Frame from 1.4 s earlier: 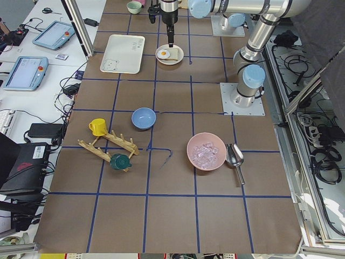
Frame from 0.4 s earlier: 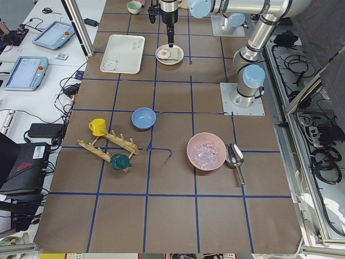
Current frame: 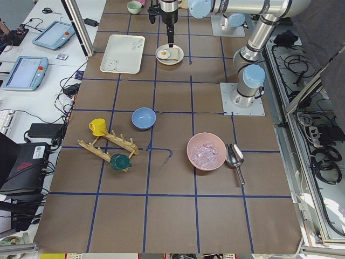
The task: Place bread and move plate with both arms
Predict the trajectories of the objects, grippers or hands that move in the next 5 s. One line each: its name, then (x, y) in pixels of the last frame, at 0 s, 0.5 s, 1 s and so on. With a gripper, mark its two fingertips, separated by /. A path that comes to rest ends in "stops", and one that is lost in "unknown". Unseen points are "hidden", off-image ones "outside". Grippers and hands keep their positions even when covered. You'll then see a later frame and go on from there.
robot's right gripper: outside outside outside outside outside outside outside (173, 1)/outside (175, 3)/outside stops

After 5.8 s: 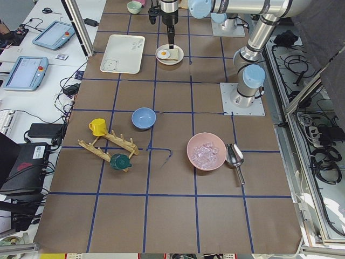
robot's left gripper: (172, 49)/(171, 38) (172, 49)/(171, 38) (172, 49)/(171, 38) (172, 50)/(171, 39) (172, 50)/(171, 39) (172, 50)/(171, 39) (172, 51)/(171, 40) (171, 52)/(171, 42) (171, 54)/(170, 43) (168, 56)/(167, 46) (164, 60)/(164, 50)
robot's right gripper: outside outside (163, 4)/(163, 4) (166, 30)/(166, 30) (169, 47)/(169, 46) (170, 51)/(170, 51) (172, 52)/(172, 52) (172, 54)/(172, 51) (163, 42)/(164, 34) (157, 10)/(158, 2) outside

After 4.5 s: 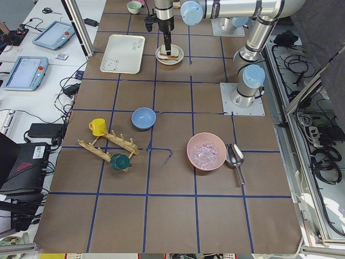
white round plate: (169, 54) (169, 54) (169, 54) (169, 54) (169, 54) (169, 54) (167, 52) (163, 49) (159, 46) (147, 45) (135, 43)
plain bread slice: (169, 51) (169, 51) (169, 51) (169, 51) (169, 51) (169, 51) (166, 49) (163, 45) (158, 42) (146, 41) (134, 40)
bread slice with fried egg: (168, 54) (168, 54) (168, 54) (168, 54) (168, 54) (168, 54) (166, 51) (162, 48) (158, 45) (146, 44) (134, 43)
robot's left gripper: (168, 56)/(167, 46) (164, 60)/(164, 50) (164, 64)/(165, 54) (164, 66)/(165, 56) (169, 69)/(170, 61) (170, 69)/(171, 62) (170, 66)/(171, 65) (167, 60)/(167, 59) (161, 55)/(160, 55) (147, 53)/(147, 52) (136, 53)/(135, 52)
robot's right gripper: (157, 10)/(158, 2) outside outside stops

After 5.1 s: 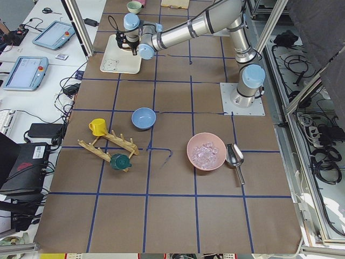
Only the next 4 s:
white round plate: (134, 43) (131, 46) (128, 48) stops
plain bread slice: (133, 40) (130, 42) (127, 45) stops
bread slice with fried egg: (133, 43) (130, 45) (127, 48) stops
robot's left gripper: (134, 53)/(134, 52) (129, 57)/(129, 56) (128, 60)/(128, 59) (127, 59)/(125, 51) (129, 59)/(128, 47) (143, 51)/(142, 39) (161, 53)/(160, 42) (169, 52)/(169, 41) (171, 52)/(171, 41)

